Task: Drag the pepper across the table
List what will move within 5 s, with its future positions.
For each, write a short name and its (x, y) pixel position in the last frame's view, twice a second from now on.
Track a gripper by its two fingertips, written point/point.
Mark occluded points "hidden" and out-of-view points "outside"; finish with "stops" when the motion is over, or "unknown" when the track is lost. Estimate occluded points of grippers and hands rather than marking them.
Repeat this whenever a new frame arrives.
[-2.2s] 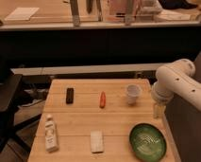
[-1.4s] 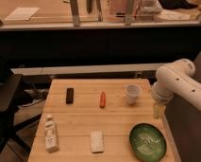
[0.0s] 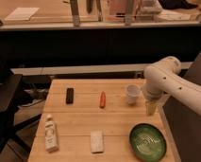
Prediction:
robot's right gripper: (147, 114)/(140, 92) (142, 112)/(133, 90) (135, 109)/(125, 89) (130, 108)/(118, 88) (127, 106)/(114, 88) (125, 105)/(111, 88) (123, 104)/(108, 88) (122, 103)/(106, 89) (120, 102)/(103, 90) (118, 102)/(101, 91) (116, 102)/(99, 92)

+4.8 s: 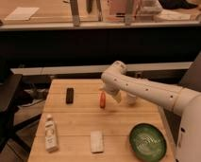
red pepper: (103, 100) (103, 100) (103, 100) (103, 100) (103, 100) (103, 100) (103, 100) (103, 100) (102, 100) (100, 100) (98, 99)
robot's right gripper: (116, 102)/(99, 92) (115, 102)/(98, 93) (113, 102)/(96, 94) (111, 102)/(94, 95) (110, 102)/(92, 96) (108, 103)/(91, 98) (107, 103)/(90, 99) (107, 103)/(89, 99) (105, 104)/(89, 100) (99, 103)/(94, 102) (98, 102)/(96, 102)

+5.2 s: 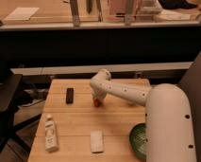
red pepper: (98, 99) (98, 99) (98, 99) (98, 99) (99, 99) (99, 99) (100, 99) (100, 99) (101, 99) (102, 99) (103, 99)
robot's right gripper: (97, 102)/(96, 102) (98, 102)/(96, 102) (98, 102)/(96, 102) (98, 102)/(97, 102) (99, 102)/(97, 102) (99, 102)/(98, 102) (100, 102)/(98, 102) (101, 102)/(99, 102) (101, 102)/(100, 102) (102, 102)/(100, 102) (104, 102)/(102, 102)

